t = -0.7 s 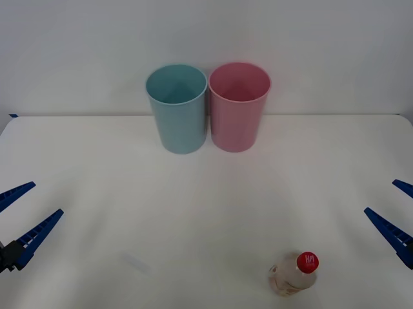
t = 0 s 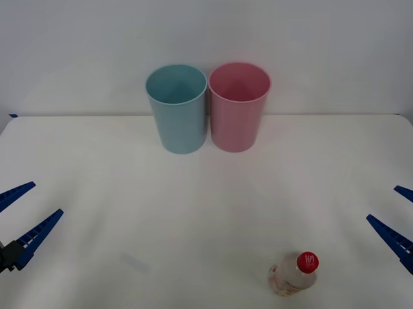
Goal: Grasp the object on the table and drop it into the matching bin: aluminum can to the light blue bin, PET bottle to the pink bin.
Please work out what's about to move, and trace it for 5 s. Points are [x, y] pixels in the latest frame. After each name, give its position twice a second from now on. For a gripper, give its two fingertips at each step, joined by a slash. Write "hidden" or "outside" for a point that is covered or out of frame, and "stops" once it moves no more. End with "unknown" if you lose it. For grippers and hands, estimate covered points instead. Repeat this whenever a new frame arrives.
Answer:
PET bottle with red cap: [292, 274] [292, 274] [292, 274] [292, 274] [292, 274] [292, 274] [292, 274] [293, 274] [293, 271] [293, 262] [296, 242]
robot's right gripper: [373, 217]/[398, 191] [371, 244]/[390, 210] [376, 274]/[390, 231] [374, 305]/[381, 254] outside/[367, 267] outside/[341, 263] [302, 307]/[315, 260] [279, 298]/[293, 253] [271, 292]/[285, 251] [276, 274]/[280, 263] [276, 268]/[280, 258]

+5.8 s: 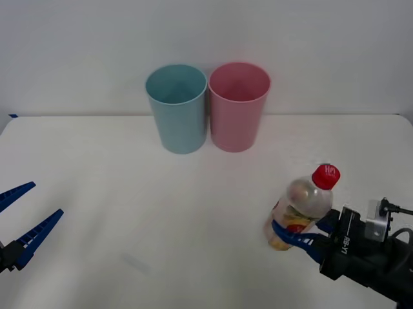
PET bottle with red cap: [299, 209] [303, 144] [292, 89] [272, 59] [254, 47] [245, 36] [243, 55] [241, 105] stops
robot's right gripper: [277, 217]/[281, 207] [277, 152]/[283, 145] [267, 99]/[275, 94] [253, 66]/[261, 62] [238, 52]/[245, 49] [231, 45]/[238, 42] [225, 48]/[245, 39] [227, 64]/[259, 46] [251, 99]/[281, 75] [288, 140]/[315, 111] [318, 178]/[342, 143]

